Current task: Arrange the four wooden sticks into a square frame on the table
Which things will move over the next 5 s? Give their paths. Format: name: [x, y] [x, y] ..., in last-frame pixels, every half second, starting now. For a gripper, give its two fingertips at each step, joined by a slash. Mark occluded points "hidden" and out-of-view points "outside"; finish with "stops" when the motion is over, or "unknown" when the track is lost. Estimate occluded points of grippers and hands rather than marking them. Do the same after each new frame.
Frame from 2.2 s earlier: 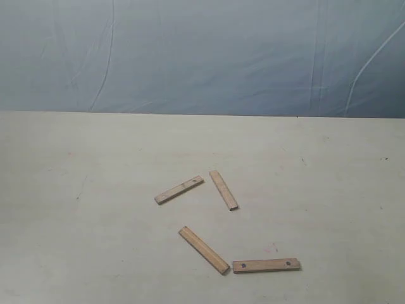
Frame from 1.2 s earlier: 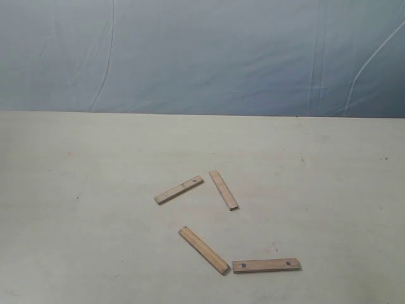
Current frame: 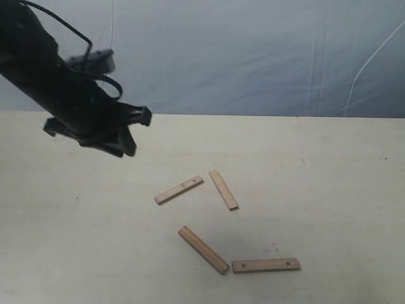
plain tan wooden stick: [204, 250] [204, 250] [204, 250] [205, 251] [206, 252] [207, 252] [199, 245] [181, 221] [172, 200] [161, 200] [145, 198]
pale wooden stick with dots: [179, 190] [179, 190] hidden [179, 190] [179, 190] [179, 190] [179, 190] hidden [180, 191] [177, 187] [165, 185]
robot's left gripper: [124, 155]/[136, 154] [176, 203]/[207, 199] [178, 242]/[213, 228] [189, 254]/[221, 236] [200, 241]/[200, 241] [199, 235]/[214, 232] [194, 245]/[208, 246] [169, 207]/[182, 203] [163, 198]/[174, 192] [160, 207]/[171, 202] [136, 192]/[148, 191]

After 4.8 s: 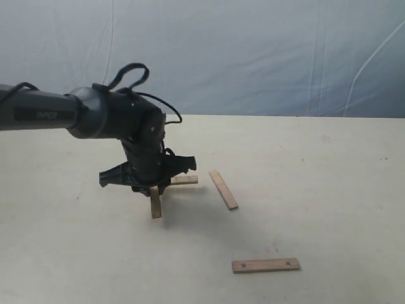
plain tan wooden stick: [154, 196] [131, 201] stops
pale wooden stick with dots: [172, 181] [154, 191] stops
robot's left gripper: [150, 195]/[162, 192] [126, 200]/[138, 201] [119, 198]/[141, 201] [116, 182]/[116, 182] [50, 180]/[50, 180] outside outside outside outside stops
robot's right gripper: outside outside outside outside outside outside [358, 60]/[358, 60] [285, 127]/[292, 125] [224, 179]/[248, 172] [213, 185]/[237, 178] [215, 197]/[238, 189]

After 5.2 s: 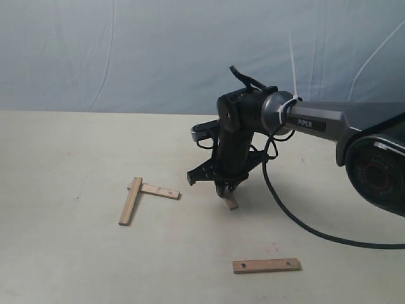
plain tan wooden stick: [130, 201] [130, 201] [130, 201] [127, 189] [156, 166] [216, 218] [236, 231] [212, 207] [188, 194] [185, 197] [185, 197]
pale wooden stick with dots: [154, 191] [154, 191] [154, 191] [155, 187] [173, 151] [233, 203] [252, 216] [228, 194] [205, 183] [203, 186] [203, 186]
plain pale wooden stick: [223, 190] [209, 181] [164, 204] [163, 206] [200, 165] [263, 216] [282, 232] [252, 214] [224, 200] stops
brown wooden stick with dots: [266, 265] [266, 265] [266, 265] [266, 265] [266, 265] [270, 261] [263, 249] [235, 228] [207, 213] stops
robot's right gripper: [221, 194]/[231, 191] [201, 185]/[213, 184] [159, 203]/[171, 204] [158, 203]/[170, 205] [194, 165]/[206, 162] [282, 214]/[295, 209] [275, 235]/[287, 232] [243, 199]/[255, 198] [216, 204]/[228, 204] [209, 195]/[238, 194] [326, 205]/[326, 205]

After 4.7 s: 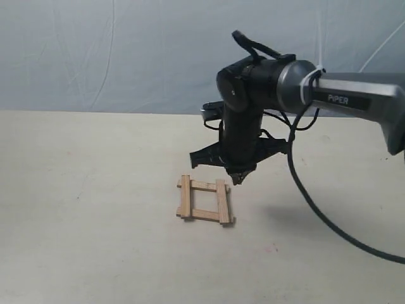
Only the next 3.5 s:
robot's right gripper: [236, 181]/[236, 181] [374, 205]/[374, 205] outside outside outside outside outside outside

